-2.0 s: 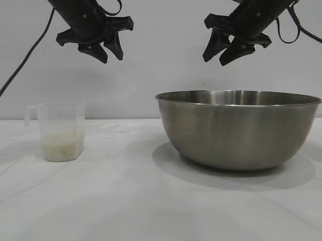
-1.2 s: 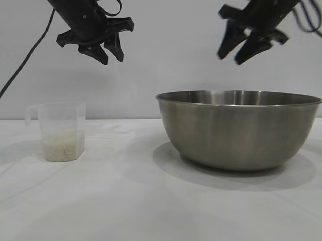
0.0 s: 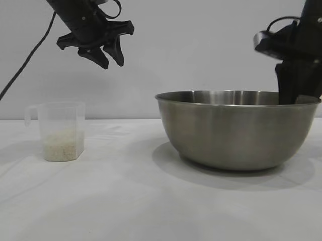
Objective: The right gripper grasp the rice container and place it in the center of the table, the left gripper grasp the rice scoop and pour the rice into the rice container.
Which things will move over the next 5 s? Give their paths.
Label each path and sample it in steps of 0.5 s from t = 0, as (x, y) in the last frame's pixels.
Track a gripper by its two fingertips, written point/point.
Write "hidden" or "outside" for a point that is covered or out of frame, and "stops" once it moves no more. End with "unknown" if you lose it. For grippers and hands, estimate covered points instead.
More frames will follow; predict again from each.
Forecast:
stainless steel bowl: (238, 130) (209, 132) (182, 134) stops
left gripper: (106, 69)/(122, 66) (106, 68)/(121, 65) (106, 67)/(121, 64) (106, 68)/(122, 65) (106, 67)/(122, 64) (106, 62)/(121, 58) (106, 59)/(122, 56) (106, 57)/(122, 53) (106, 55)/(122, 52) (105, 51)/(121, 48) (90, 35)/(102, 28)
right gripper: (287, 116)/(299, 115) (255, 116)/(266, 115) (226, 112)/(238, 112) (231, 71)/(259, 77) outside outside outside outside outside outside outside

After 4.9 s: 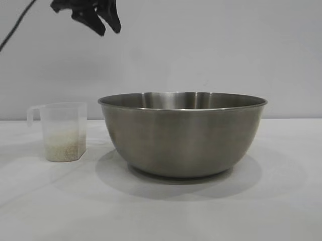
clear plastic measuring cup: (59, 132) (59, 132) (59, 132) (59, 132) (59, 132) (59, 132) (72, 119) (94, 95) (114, 81) (134, 67) (152, 51)
left gripper: (102, 35)/(118, 33) (52, 34)/(54, 15) (19, 54)/(14, 30) (19, 100)/(15, 84) (28, 128)/(24, 117) (45, 129)/(36, 122) (64, 118)/(59, 105) (88, 93)/(90, 73) (119, 70)/(123, 55) (150, 47)/(155, 36) (175, 25)/(180, 18)

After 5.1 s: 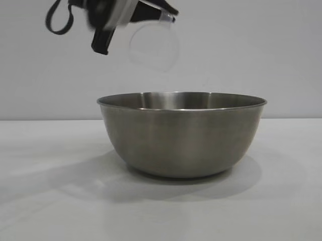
clear plastic measuring cup: (153, 46) (83, 41) (56, 91) (55, 119) (52, 130) stops
left gripper: (173, 20)/(178, 13) (84, 18)/(76, 21) (47, 73)/(40, 75) (47, 98)/(40, 101) (38, 117)/(30, 126) outside outside outside outside outside outside

